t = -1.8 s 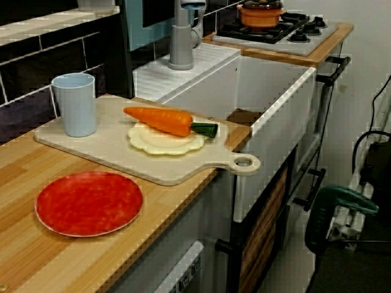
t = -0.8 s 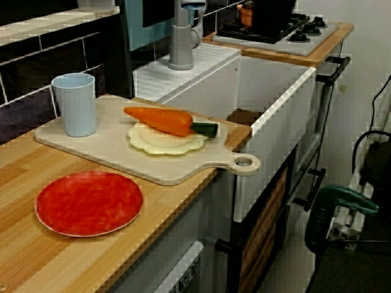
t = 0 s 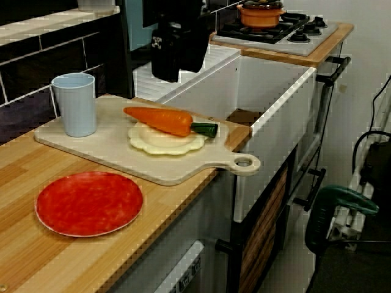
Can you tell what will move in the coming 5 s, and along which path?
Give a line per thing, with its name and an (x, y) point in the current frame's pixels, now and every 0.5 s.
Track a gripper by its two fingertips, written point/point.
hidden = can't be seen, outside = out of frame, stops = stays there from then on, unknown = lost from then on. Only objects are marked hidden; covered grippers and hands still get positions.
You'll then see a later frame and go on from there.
orange toy carrot: (169, 121) (169, 121) (169, 121) (168, 123) (167, 125) (166, 124) (166, 120) (144, 121) (107, 126) (96, 143) (90, 159)
black robot gripper: (165, 80)/(190, 71) (156, 92)/(179, 83) (147, 104)/(168, 95) (146, 116)/(166, 106) (152, 128)/(170, 115) (157, 131)/(172, 117) (160, 128)/(173, 116) (139, 130)/(153, 118) (101, 137)/(119, 124) (90, 155)/(109, 141) (85, 172)/(104, 156)

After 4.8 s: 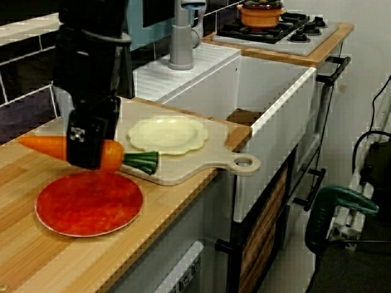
orange toy carrot: (89, 154) (90, 168) (92, 182) (92, 186) (92, 184) stops
black robot gripper: (84, 167)/(103, 151) (87, 181)/(106, 163) (90, 196)/(110, 176) (90, 187)/(112, 166) (86, 162)/(112, 142) (83, 137)/(112, 117) (106, 128)/(135, 110) (137, 123)/(166, 106) (177, 120)/(203, 104) (185, 133)/(210, 118) (193, 146)/(216, 131)

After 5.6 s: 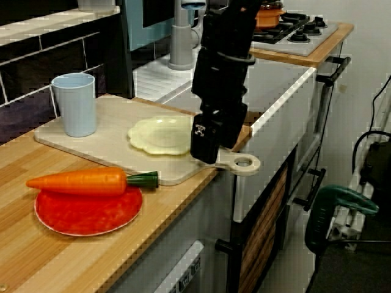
pale yellow scalloped plate: (168, 135) (168, 135) (168, 135) (168, 135) (168, 135) (166, 134) (157, 131) (148, 127) (139, 124) stops
black robot gripper: (203, 161)/(224, 146) (205, 157)/(222, 146) (207, 153)/(219, 146) (208, 150)/(217, 146) (206, 155)/(215, 150) (203, 158)/(212, 153) (192, 157)/(201, 152) (180, 156)/(189, 150) (169, 154)/(178, 148) (156, 150)/(170, 140) (144, 146)/(162, 132)

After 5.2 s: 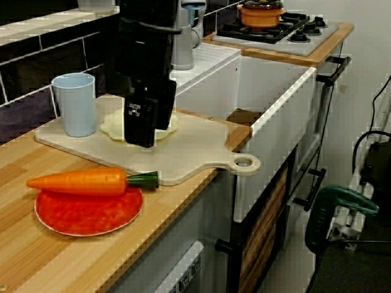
orange toy carrot: (92, 182) (92, 182) (92, 182) (92, 181) (95, 178) (103, 172) (114, 136) (126, 100) (144, 91) (163, 82) (162, 85)
black robot gripper: (139, 145)/(158, 128) (123, 153)/(140, 135) (109, 165)/(124, 146) (97, 182)/(109, 162) (92, 189)/(104, 171) (99, 182)/(110, 167) (108, 146)/(120, 133) (119, 108)/(133, 98) (137, 98)/(151, 88) (156, 87)/(169, 78) (155, 89)/(168, 81)

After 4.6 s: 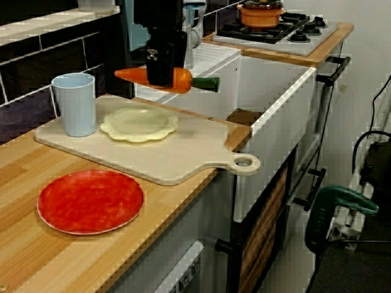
orange toy carrot: (167, 80) (160, 86) (154, 92) (151, 99) (147, 107) (144, 114) (142, 117) stops
black robot gripper: (159, 85)/(173, 76) (154, 91)/(167, 82) (148, 96)/(161, 88) (145, 104)/(157, 95) (141, 112)/(154, 103) (139, 119)/(152, 108) (142, 119)/(157, 107) (138, 106)/(154, 91) (130, 83)/(144, 67) (108, 85)/(117, 68) (86, 86)/(91, 69)

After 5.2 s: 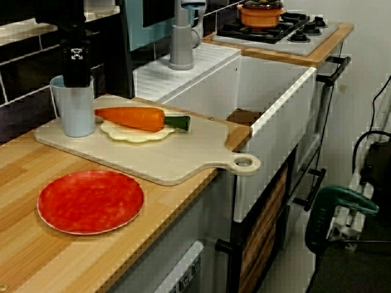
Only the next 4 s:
light blue cup: (75, 104) (75, 104) (75, 104) (75, 105) (75, 105) (81, 91) (87, 78) (98, 70) (131, 73)
black robot gripper: (77, 87)/(80, 70) (76, 95)/(79, 77) (74, 105)/(78, 87) (73, 108)/(77, 95) (73, 106)/(75, 100) (79, 91)/(81, 85) (85, 78)/(86, 72) (95, 70)/(97, 64) (127, 73)/(130, 67)

